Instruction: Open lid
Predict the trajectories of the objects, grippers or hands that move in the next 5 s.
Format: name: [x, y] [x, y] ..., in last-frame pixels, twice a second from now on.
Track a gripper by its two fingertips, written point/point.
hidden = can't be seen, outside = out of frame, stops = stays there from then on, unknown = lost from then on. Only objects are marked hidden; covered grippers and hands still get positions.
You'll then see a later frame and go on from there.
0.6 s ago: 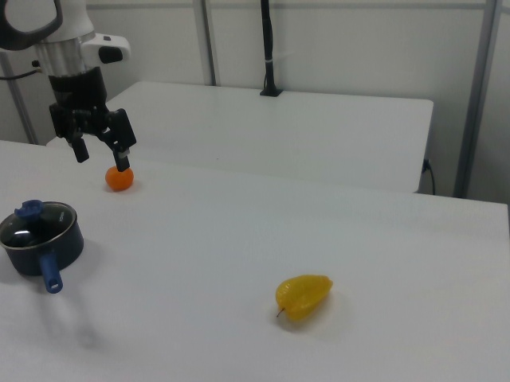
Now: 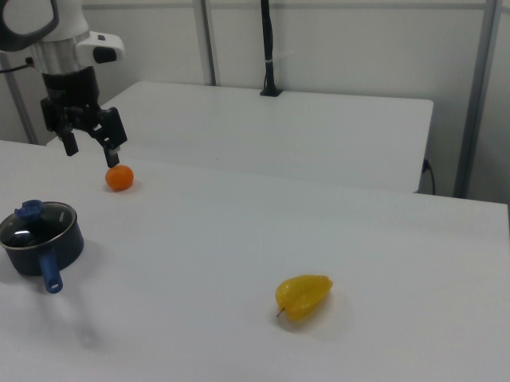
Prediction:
glass lid with blue knob: [37, 223] [37, 223] [37, 223] [37, 223] [37, 223] [37, 223] [37, 223] [34, 209] [47, 204] [97, 228] [147, 251]
black robot gripper: [72, 154]/[113, 166] [28, 170]/[68, 178] [1, 189]/[40, 194] [4, 207]/[42, 213] [12, 213]/[44, 219] [16, 212]/[43, 217] [20, 211]/[42, 215] [18, 194]/[40, 198] [30, 186]/[53, 192] [82, 210]/[103, 217] [133, 233]/[154, 241]

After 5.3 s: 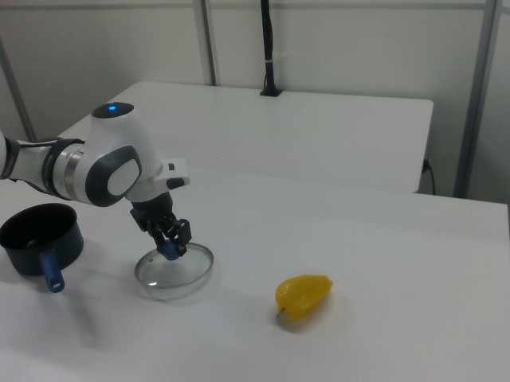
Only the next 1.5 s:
black robot gripper: [161, 246]/[182, 254] [160, 251]/[181, 260] [154, 236]/[181, 246] [148, 222]/[182, 233]

